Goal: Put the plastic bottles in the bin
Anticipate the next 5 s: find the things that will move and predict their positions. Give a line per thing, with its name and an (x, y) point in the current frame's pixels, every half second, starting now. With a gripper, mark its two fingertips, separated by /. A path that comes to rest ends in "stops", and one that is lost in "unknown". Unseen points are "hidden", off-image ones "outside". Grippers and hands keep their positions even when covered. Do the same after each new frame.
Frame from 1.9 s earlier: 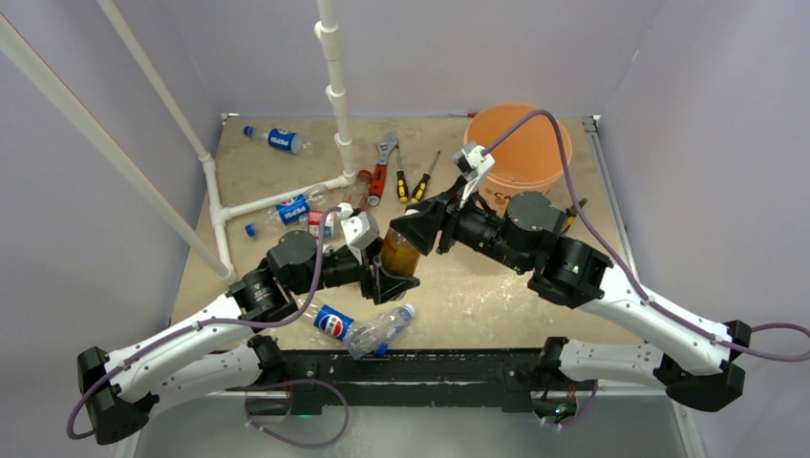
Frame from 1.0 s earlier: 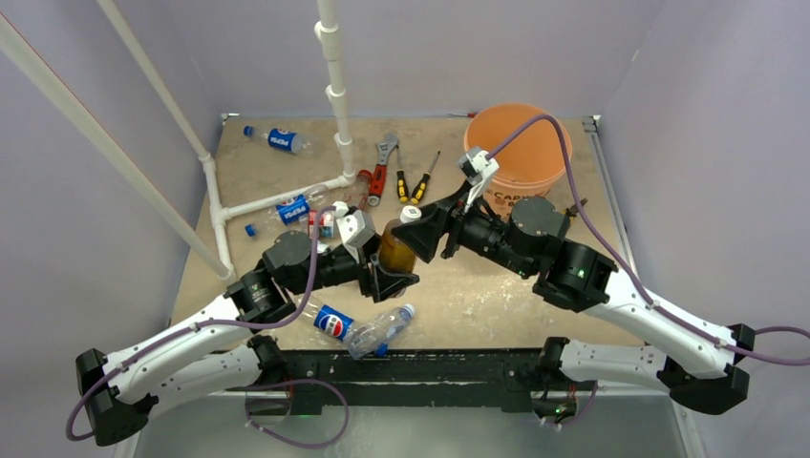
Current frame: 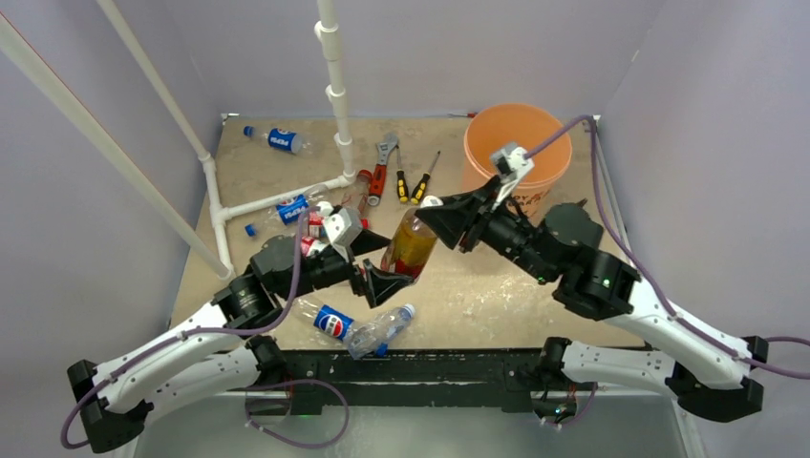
amber tea bottle with white cap: (410, 244) (516, 169) (517, 133) (502, 149) hidden (497, 187) stops
robot's left gripper: (393, 242)/(412, 277) (327, 239)/(356, 257) (324, 248)/(355, 252) (318, 258)/(347, 256) (315, 260)/(345, 255) (301, 263)/(334, 254) (296, 268)/(329, 252) (294, 287)/(327, 266) (289, 269)/(316, 239) (295, 266)/(315, 236) (302, 272)/(314, 252)
robot's right gripper: (421, 206)/(429, 199) (559, 145)/(572, 148) (540, 92)/(554, 96) (508, 131)/(519, 133) (498, 142)/(510, 145) (491, 126)/(522, 134) (468, 163)/(492, 152) (412, 282)/(423, 263) (401, 291)/(412, 272) stops

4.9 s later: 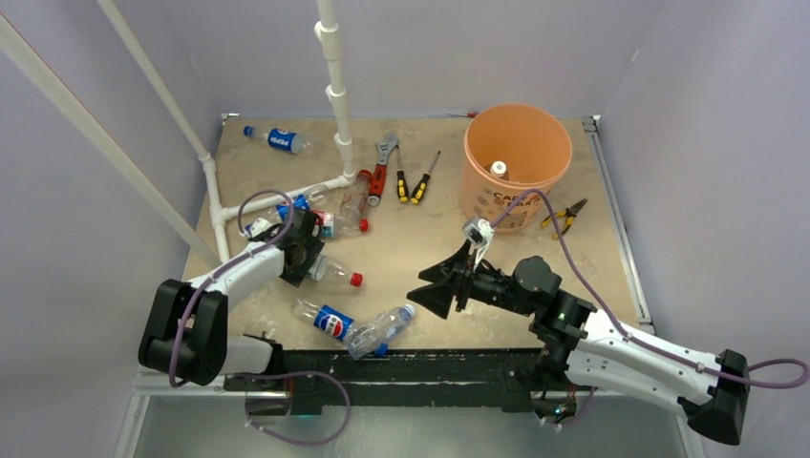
clear bottle with red cap and red label: (320, 266) (324, 252) (345, 227) (351, 226) (348, 224) (348, 224) (376, 224) (404, 224) (404, 240) (382, 241) (389, 245)
robot's left gripper: (300, 274)/(314, 252) (307, 254)/(317, 237) (346, 222)/(354, 206) (349, 220)/(357, 205) (342, 219)/(350, 204) (346, 220)/(354, 206) (340, 227)/(359, 203) (325, 181)/(360, 196) (368, 198)/(382, 245) (382, 222)/(388, 270) (383, 222)/(390, 261)
robot's right gripper: (408, 293)/(418, 274) (406, 286)/(418, 265) (400, 268)/(415, 246) (378, 275)/(397, 257) (372, 263)/(394, 252) (375, 261)/(392, 253) (384, 264)/(394, 259) (448, 242)/(460, 235) (437, 261)/(448, 251) (410, 250)/(420, 238) (423, 255)/(431, 241)

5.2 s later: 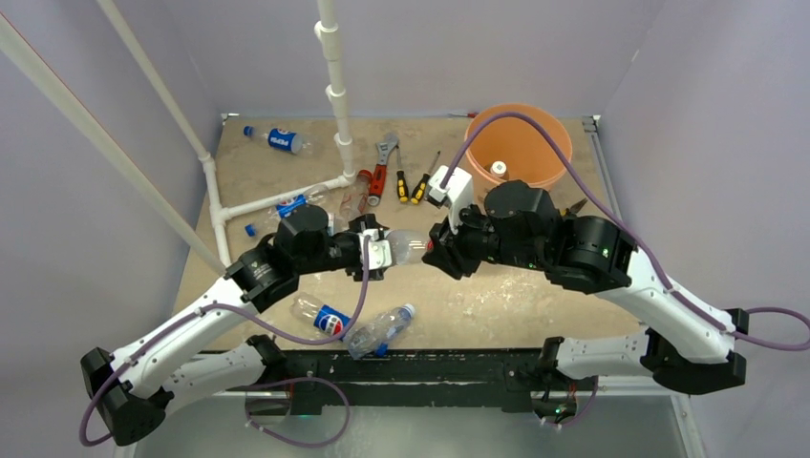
clear bottle with red cap and red label: (391, 247) (395, 237) (397, 232) (399, 228) (401, 224) (411, 219) (506, 168) (546, 114) (525, 135) (517, 145) (514, 147)
robot's left gripper: (390, 231)/(395, 260) (396, 230)/(402, 256) (419, 231)/(427, 251) (417, 235)/(424, 254) (417, 238)/(425, 257) (409, 232)/(423, 265) (344, 217)/(375, 233) (325, 229)/(356, 227) (334, 241)/(365, 239) stops
robot's right gripper: (424, 255)/(432, 241) (430, 250)/(458, 214) (453, 232)/(476, 202) (399, 201)/(427, 179) (383, 177)/(411, 161) (395, 181)/(408, 174) (531, 127)/(549, 128) (573, 66)/(590, 73) (536, 104)/(549, 107) (522, 120)/(536, 123) (509, 124)/(538, 129)

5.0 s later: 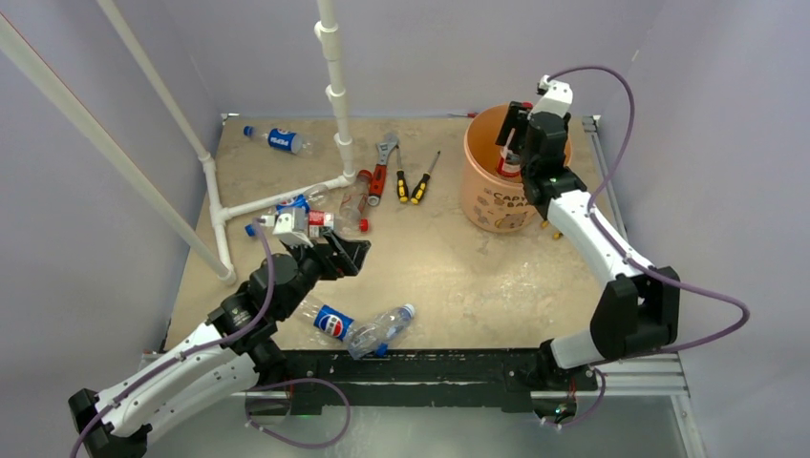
Pepsi bottle with blue cap: (338, 325) (338, 325) (338, 325) (338, 325) (338, 325) (338, 325) (338, 325) (338, 325) (338, 325) (339, 325) (338, 309)
robot's left gripper: (337, 243)/(368, 242) (328, 242)/(359, 237) (305, 241)/(339, 227) (292, 249)/(327, 234) (290, 256)/(323, 237) (296, 268)/(332, 251) (287, 301)/(317, 272) (298, 327)/(326, 298) (308, 327)/(335, 301) (309, 322)/(331, 300) (309, 302)/(326, 286)
robot's right gripper: (507, 122)/(539, 128) (518, 91)/(559, 102) (437, 165)/(468, 143) (403, 235)/(427, 213) (406, 244)/(426, 226) (398, 265)/(418, 247) (396, 305)/(418, 286) (401, 300)/(423, 283) (402, 298)/(424, 281) (407, 299)/(429, 281) (409, 298)/(431, 281)

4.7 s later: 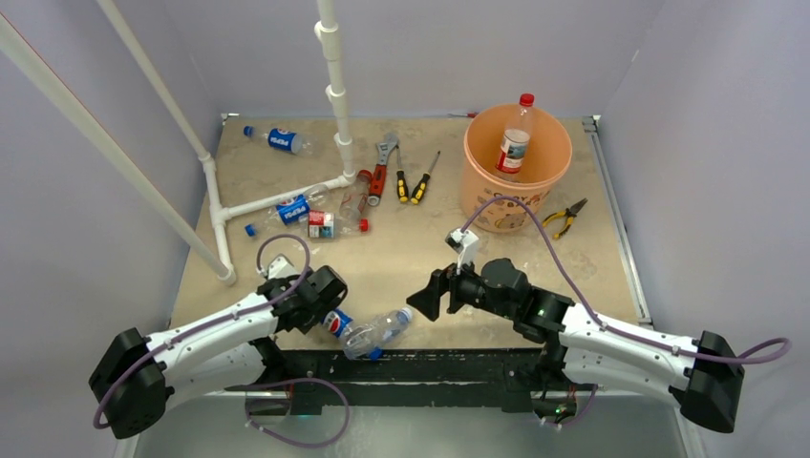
Pepsi bottle with blue cap: (339, 325) (337, 293) (343, 271) (352, 251) (360, 232) (367, 222) (365, 223) (365, 223) (365, 223) (396, 212) (409, 228)
crushed clear bottle with white cap: (376, 333) (382, 325) (389, 338) (390, 350) stops
robot's left gripper: (313, 315)/(330, 298) (308, 278)/(324, 262) (311, 250)/(325, 235) (327, 227)/(337, 214) (338, 206)/(344, 195) (345, 200)/(346, 187) (345, 204)/(345, 190) (344, 206)/(344, 192) (345, 206)/(345, 193) (316, 203)/(345, 184) (351, 184)/(383, 223)
robot's right gripper: (408, 299)/(430, 281) (409, 297)/(432, 280) (412, 286)/(431, 268) (407, 283)/(420, 266) (412, 279)/(421, 260) (422, 275)/(426, 254) (421, 267)/(426, 248) (411, 253)/(420, 238) (407, 245)/(409, 243) (437, 235)/(443, 231) (444, 235)/(454, 229)

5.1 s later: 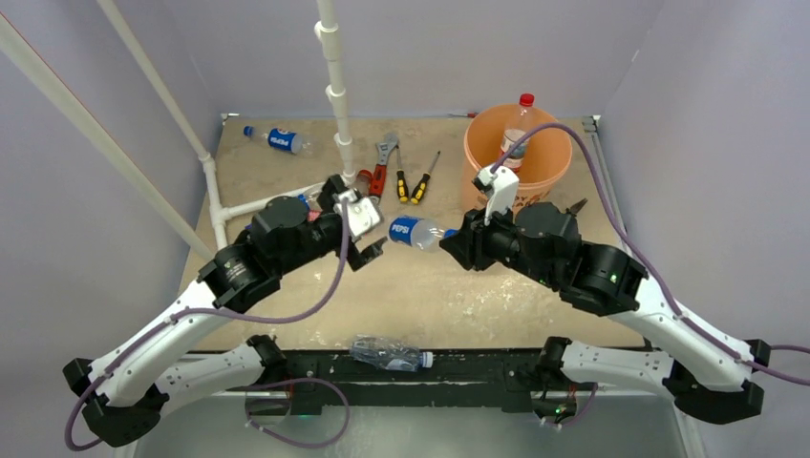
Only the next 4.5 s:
Pepsi bottle with blue cap: (410, 232) (399, 238) (379, 241) (378, 240) (375, 229) (374, 220) (381, 220) (381, 221) (384, 226) (395, 223)
robot's left gripper: (361, 194)/(386, 237) (379, 216)/(387, 266) (381, 224)/(386, 272) (386, 223)/(392, 253) (390, 221)/(396, 244) (392, 215)/(403, 232) (400, 223)/(411, 238) (401, 225)/(411, 240) (400, 231)/(411, 248) (366, 209)/(393, 242)
robot's right gripper: (444, 238)/(454, 232) (429, 243)/(437, 235) (412, 239)/(419, 228) (415, 242)/(421, 231) (409, 250)/(430, 214) (456, 232)/(476, 197) (382, 193)/(409, 170) (370, 177)/(388, 165) (373, 180)/(382, 174) (404, 180)/(414, 173)

